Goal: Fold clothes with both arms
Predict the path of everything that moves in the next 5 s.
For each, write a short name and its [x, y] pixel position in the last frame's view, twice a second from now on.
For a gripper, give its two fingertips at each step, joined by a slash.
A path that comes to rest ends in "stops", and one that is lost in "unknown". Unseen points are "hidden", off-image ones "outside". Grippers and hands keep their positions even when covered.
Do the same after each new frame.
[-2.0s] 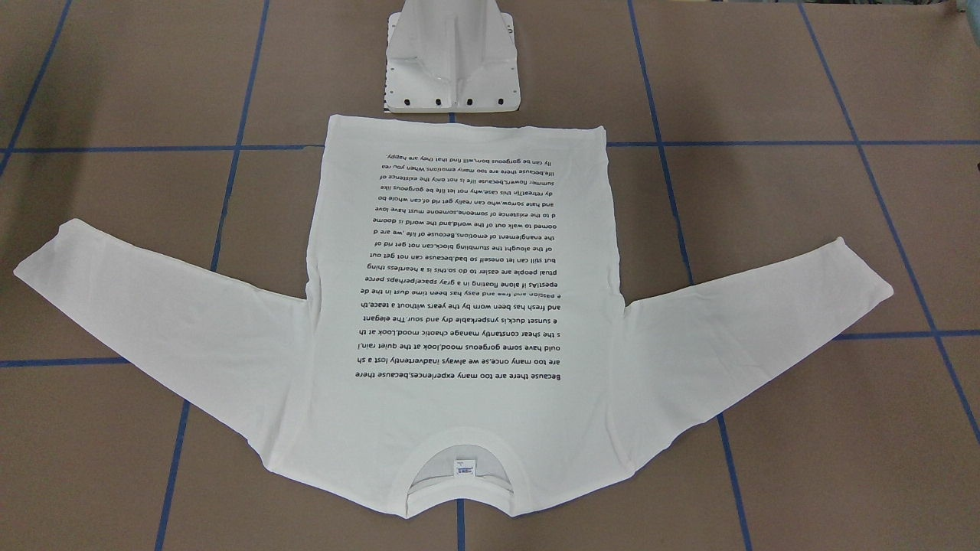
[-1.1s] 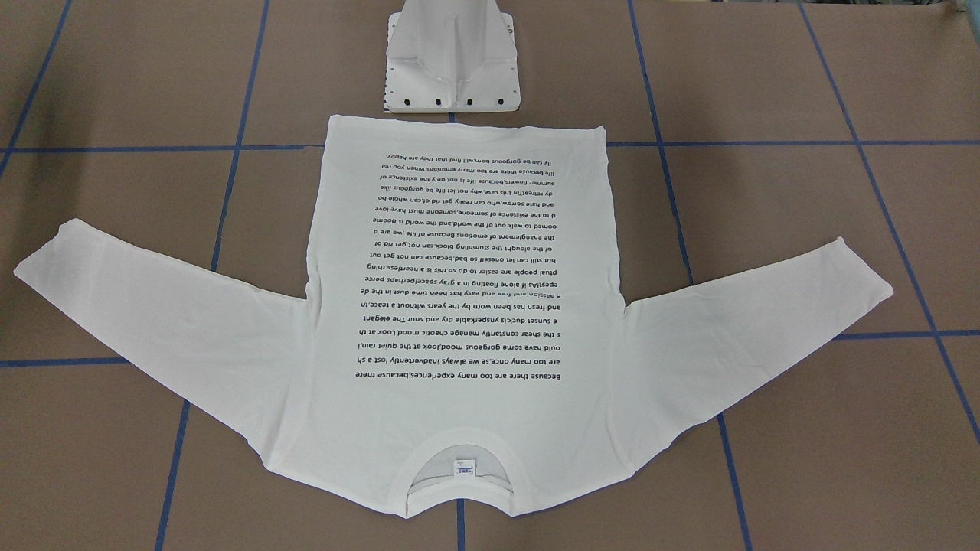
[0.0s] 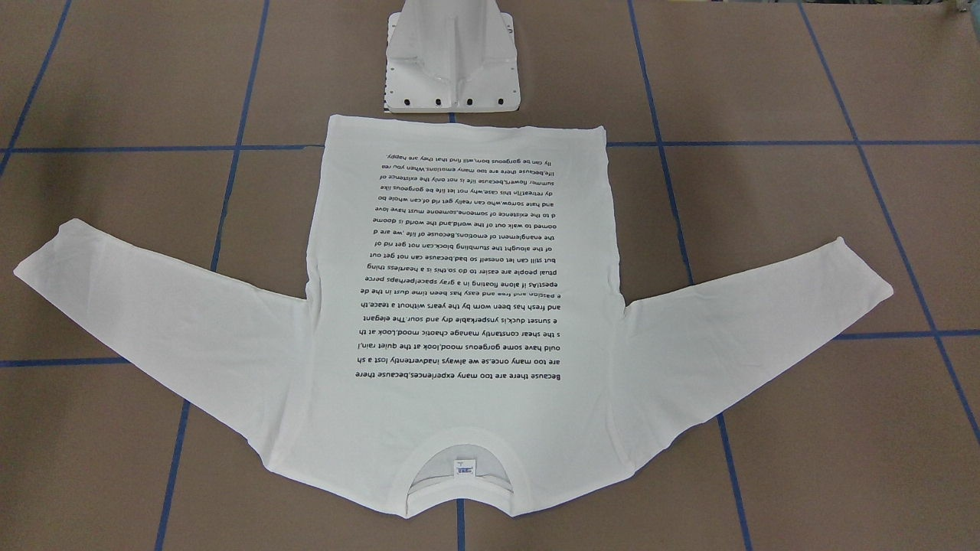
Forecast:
white long-sleeve shirt with black text: [458, 321] [458, 321] [458, 321] [458, 321] [458, 321] [458, 321] [458, 321] [458, 321] [458, 321] [467, 323] [482, 325]
robot's right gripper: outside outside [38, 255]/outside [46, 273]/outside [47, 278]/[2, 278] [45, 275]/[3, 274] [44, 271]/[5, 271] [40, 275]/[21, 274] [43, 274]/[41, 274] [49, 284]/[48, 284] [185, 313]/[183, 313]

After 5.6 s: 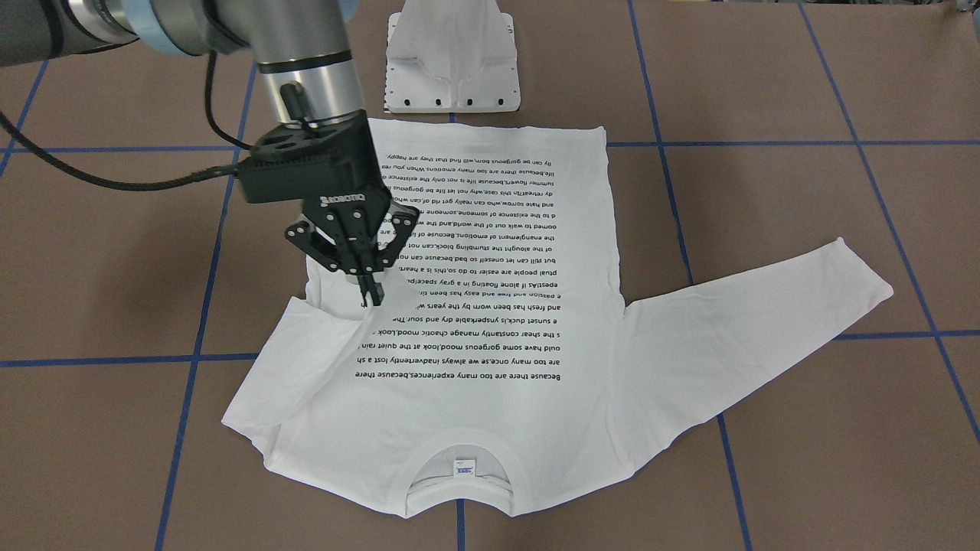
robot's left gripper: outside outside outside outside outside outside/[963, 219] [961, 255]/[900, 236] [897, 256]/[845, 238] [867, 254]/[819, 236] [847, 253]/[825, 245] [834, 251]/[832, 250]
robot's right gripper: [381, 305]/[379, 305] [530, 315]/[529, 316] [583, 291]/[582, 291] [616, 279]/[587, 284] [582, 308]/[519, 307] [431, 328]/[362, 332] [294, 287]/[222, 303] [281, 281]/[208, 297] stops

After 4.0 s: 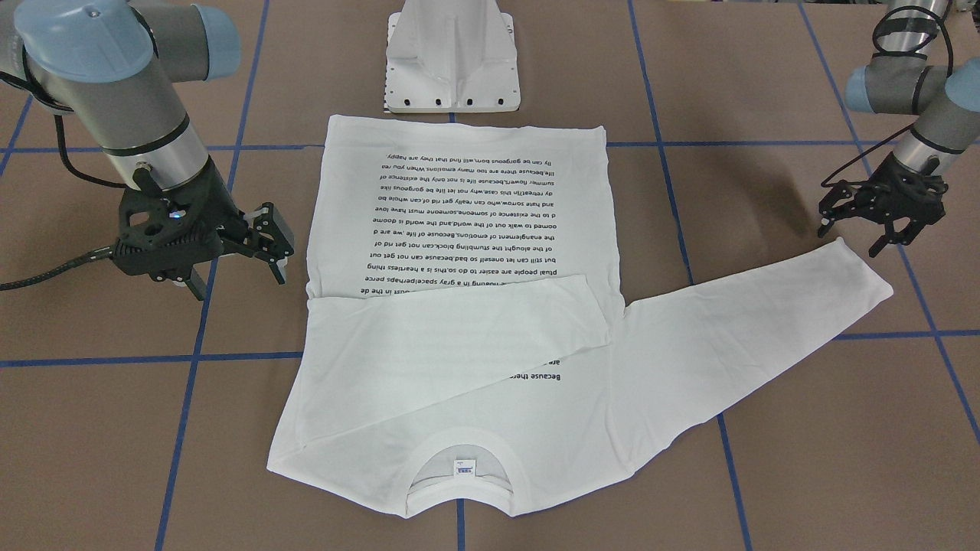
white long-sleeve shirt with black text: [507, 326] [505, 327] [503, 327] [497, 327] [484, 326] [471, 325] [464, 324] stops
robot's left gripper: [867, 255]/[819, 236] [846, 253]/[826, 245] [833, 251]/[832, 251] [803, 284]/[801, 283] [702, 333]/[700, 332] [506, 336]/[504, 335] [405, 306]/[403, 305] [374, 268]/[371, 267] [423, 274]/[381, 254] [577, 298]/[519, 268] [683, 313]/[624, 277]
robot's right gripper: [281, 281]/[209, 296] [282, 281]/[209, 296] [283, 280]/[210, 296] [283, 280]/[211, 295] [283, 280]/[211, 295] [283, 281]/[211, 296] [283, 282]/[211, 297] [284, 282]/[212, 296] [302, 276]/[232, 291] [368, 285]/[302, 295] [436, 319]/[379, 321]

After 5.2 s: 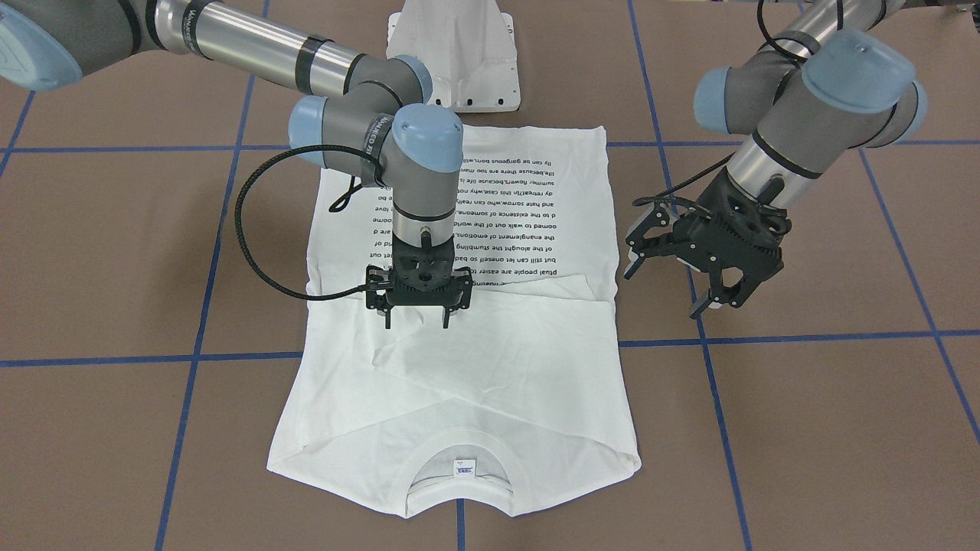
robot's left gripper: [688, 314]/[629, 278] [690, 314]/[631, 278] [690, 314]/[630, 278] [688, 314]/[629, 278] [685, 313]/[626, 278] [683, 313]/[623, 279] [682, 312]/[623, 278] [679, 308]/[620, 275] [654, 250]/[600, 226] [658, 169]/[610, 154] [636, 139]/[594, 132]
robot's right gripper: [442, 325]/[390, 326] [436, 331]/[398, 331] [427, 330]/[395, 330] [410, 331]/[408, 331] [374, 338]/[373, 338] [326, 340]/[325, 340] [312, 342]/[307, 343] [353, 315]/[301, 319] [362, 230]/[305, 234] [357, 161]/[305, 163] [361, 142]/[311, 144]

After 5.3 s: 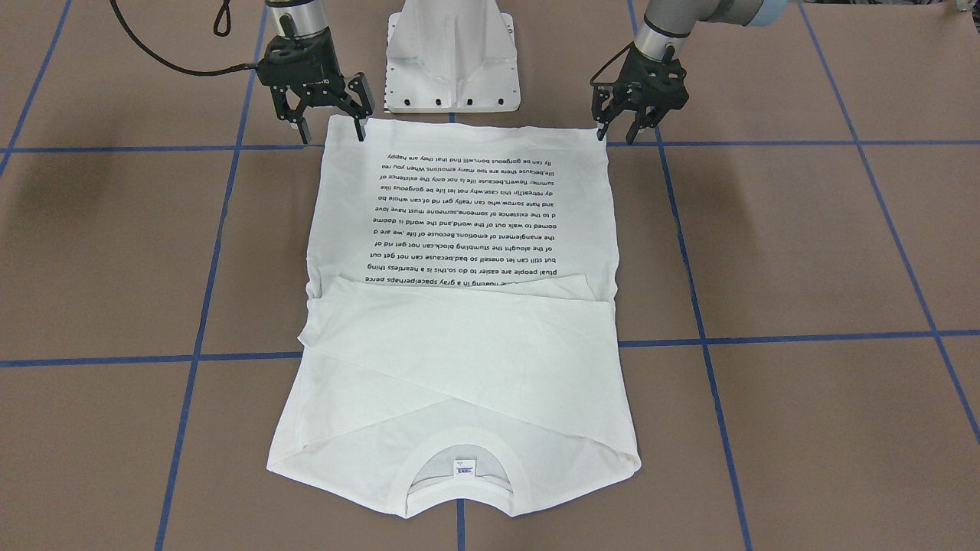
robot's left gripper: [626, 143]/[599, 140] [619, 143]/[600, 141] [610, 138]/[591, 135] [603, 141]/[586, 139] [594, 141]/[593, 140] [587, 134]/[586, 134] [581, 129]/[580, 128] stops
robot's right gripper: [361, 141]/[311, 144] [362, 141]/[312, 143] [363, 140]/[312, 143] [362, 141]/[312, 143] [363, 140]/[313, 143] [371, 131]/[323, 133] [357, 135]/[318, 135] [356, 132]/[321, 133] [356, 130]/[325, 130] [355, 129]/[328, 129] [348, 120]/[347, 120]

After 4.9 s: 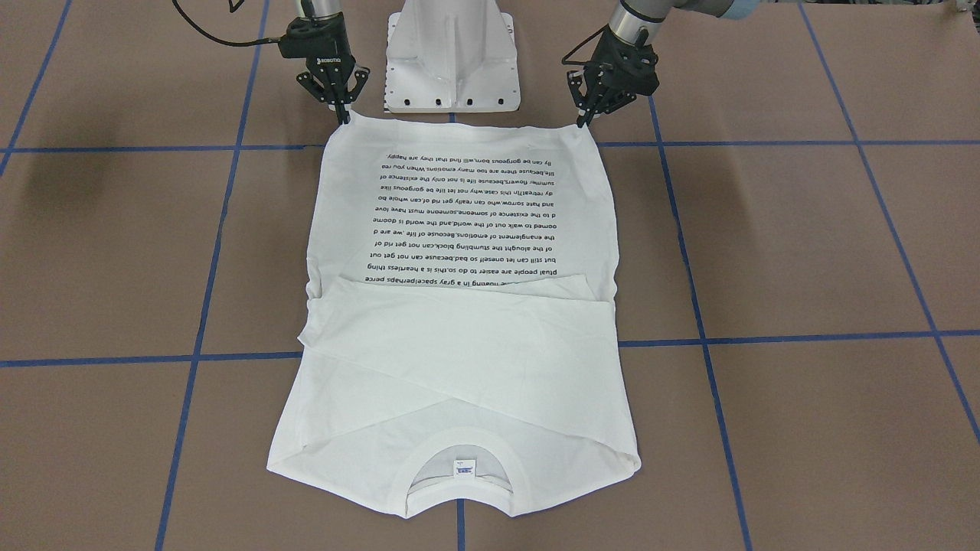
white long-sleeve shirt with black text: [461, 323] [459, 311] [458, 272] [457, 241] [461, 270] [465, 299] [469, 322] stops
robot's left gripper: [580, 128]/[579, 127] [573, 90]/[572, 90] [571, 21]/[570, 20] [599, 89]/[597, 89] [637, 168]/[635, 168] [641, 282]/[639, 282] [649, 348]/[647, 348] [635, 355]/[634, 355] [632, 352]/[628, 352] [654, 313]/[602, 301] [632, 249]/[582, 239]
robot's right gripper: [348, 124]/[344, 124] [329, 101]/[327, 101] [299, 33]/[297, 33] [283, 76]/[281, 76] [275, 202]/[273, 202] [277, 313]/[275, 313] [296, 369]/[293, 369] [314, 357]/[312, 357] [318, 355]/[311, 354] [339, 346]/[280, 346] [343, 337]/[275, 338]

